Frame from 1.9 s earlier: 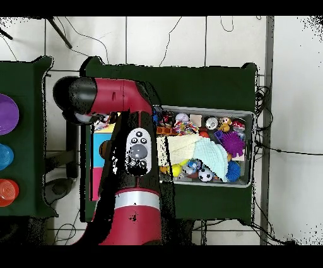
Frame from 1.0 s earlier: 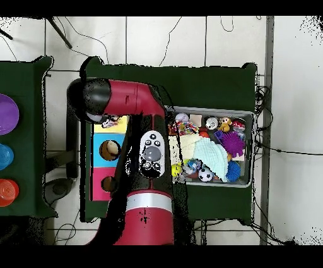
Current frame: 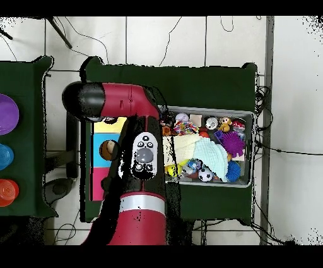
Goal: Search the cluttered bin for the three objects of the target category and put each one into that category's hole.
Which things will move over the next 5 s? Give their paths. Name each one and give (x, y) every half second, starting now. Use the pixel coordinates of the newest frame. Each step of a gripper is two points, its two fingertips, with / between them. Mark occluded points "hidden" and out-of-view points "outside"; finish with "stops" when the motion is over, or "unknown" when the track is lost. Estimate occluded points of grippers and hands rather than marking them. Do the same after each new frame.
gripper: (111, 105)/(111, 105) (111, 104)/(111, 104) (111, 104)/(111, 104) (107, 102)/(116, 107) (108, 103)/(118, 108) (108, 106)/(118, 111) (107, 104)/(117, 109) (105, 102)/(115, 108) (107, 103)/(109, 104) (110, 108)/(110, 108) (112, 112)/(112, 112)

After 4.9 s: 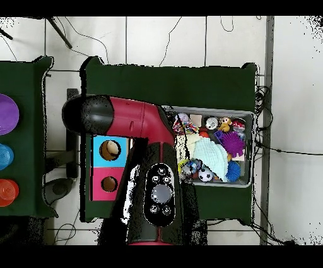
gripper: (112, 112)/(112, 112) (111, 112)/(111, 112) (111, 111)/(111, 111) (111, 111)/(111, 111) (113, 109)/(113, 109) (115, 112)/(115, 112) (115, 109)/(115, 109) (114, 106)/(114, 106) (116, 107)/(116, 107) (118, 105)/(118, 105) (120, 107)/(120, 107)

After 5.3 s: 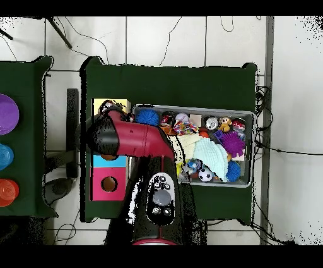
gripper: (122, 106)/(122, 106) (123, 105)/(123, 105) (119, 104)/(119, 104) (123, 98)/(123, 98) (129, 99)/(129, 99) (131, 126)/(131, 126) (123, 130)/(123, 130) (109, 121)/(109, 121) (105, 118)/(105, 118) (104, 108)/(104, 108) (106, 108)/(106, 108)

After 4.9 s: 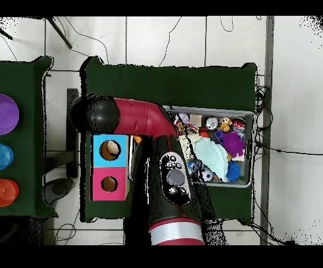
gripper: (106, 110)/(106, 110) (106, 115)/(106, 115) (110, 118)/(110, 118) (123, 119)/(123, 119) (124, 121)/(124, 121) (119, 124)/(119, 124) (117, 121)/(117, 121) (116, 121)/(116, 121) (111, 119)/(111, 119) (111, 116)/(111, 116) (116, 115)/(116, 115)

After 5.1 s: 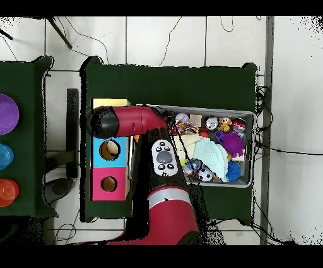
small white plush toy: hidden hidden hidden (94, 99) hidden (93, 105) (93, 105) hidden (93, 106) hidden hidden
gripper: (115, 115)/(115, 115) (117, 114)/(117, 114) (117, 115)/(117, 115) (116, 112)/(116, 112) (115, 106)/(115, 106) (117, 106)/(117, 106) (113, 106)/(113, 106) (108, 108)/(108, 108) (112, 110)/(112, 110) (105, 110)/(106, 111) (93, 107)/(104, 114)

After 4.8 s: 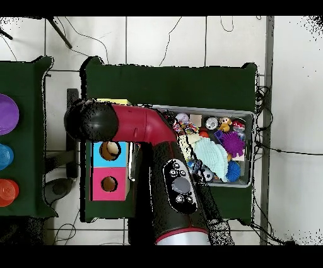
gripper: (94, 108)/(105, 114) (92, 107)/(103, 113) (86, 106)/(98, 112) (90, 105)/(101, 111) (105, 105)/(116, 110) (112, 107)/(122, 112) (108, 106)/(118, 112) (102, 102)/(112, 108) (97, 99)/(108, 106) (96, 100)/(107, 107) (99, 100)/(109, 106)

